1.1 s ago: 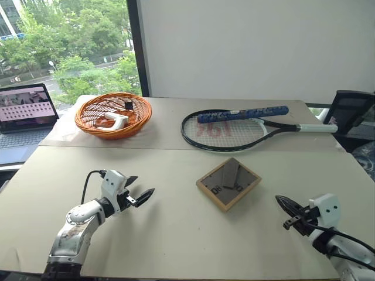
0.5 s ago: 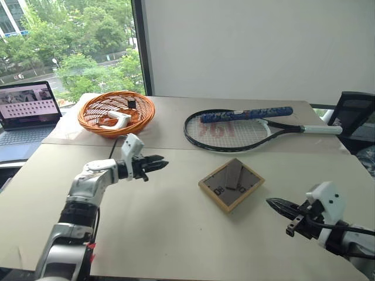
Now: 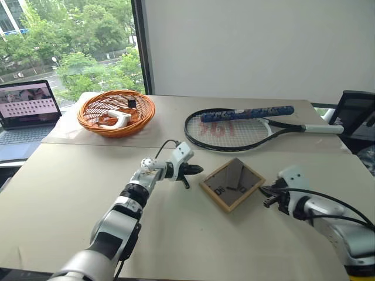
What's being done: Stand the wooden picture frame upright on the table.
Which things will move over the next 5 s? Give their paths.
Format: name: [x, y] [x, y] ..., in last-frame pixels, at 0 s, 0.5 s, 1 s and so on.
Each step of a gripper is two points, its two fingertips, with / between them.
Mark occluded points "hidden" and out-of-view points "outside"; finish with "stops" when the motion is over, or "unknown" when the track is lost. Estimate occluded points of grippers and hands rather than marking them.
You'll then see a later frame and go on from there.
wooden picture frame: [231, 184] [215, 186] [198, 193] [201, 194] [203, 194] [207, 194] [204, 188] [200, 179] [203, 177] stops
left gripper: [200, 167]/[203, 170] [190, 186]/[193, 188] [169, 190]/[171, 192] [151, 196]/[155, 193] [177, 209]/[187, 203] [191, 208]/[200, 202] [189, 202]/[196, 198] [184, 194]/[190, 189] [187, 191]/[193, 187] stops
right gripper: [259, 188]/[261, 187] [232, 182]/[234, 180] [221, 192]/[223, 189] [236, 195]/[238, 193] [231, 196]/[233, 194] [225, 195]/[227, 192] [226, 191]/[229, 189] [220, 184]/[223, 179] [197, 179]/[202, 169] [200, 174]/[204, 164] [206, 172]/[211, 160]

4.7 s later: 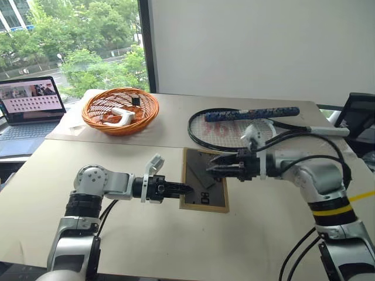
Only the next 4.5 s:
wooden picture frame: [204, 180] [205, 177] [201, 177] [199, 180] [200, 182] [206, 159] [207, 141] [205, 151] [204, 167] [207, 169]
left gripper: [188, 193]/[194, 190] [188, 190]/[194, 187] [184, 189]/[190, 186] [181, 190]/[187, 187] [182, 191]/[188, 189] [164, 177]/[169, 179] [149, 164]/[156, 175] [147, 161]/[155, 178] stops
right gripper: [206, 170]/[210, 161] [206, 173]/[211, 160] [226, 166]/[233, 150] [227, 167]/[232, 150] [217, 169]/[218, 156] [218, 157]/[219, 148] [211, 161]/[215, 155] [206, 178]/[211, 174] [205, 194]/[210, 189] [227, 197]/[234, 187]

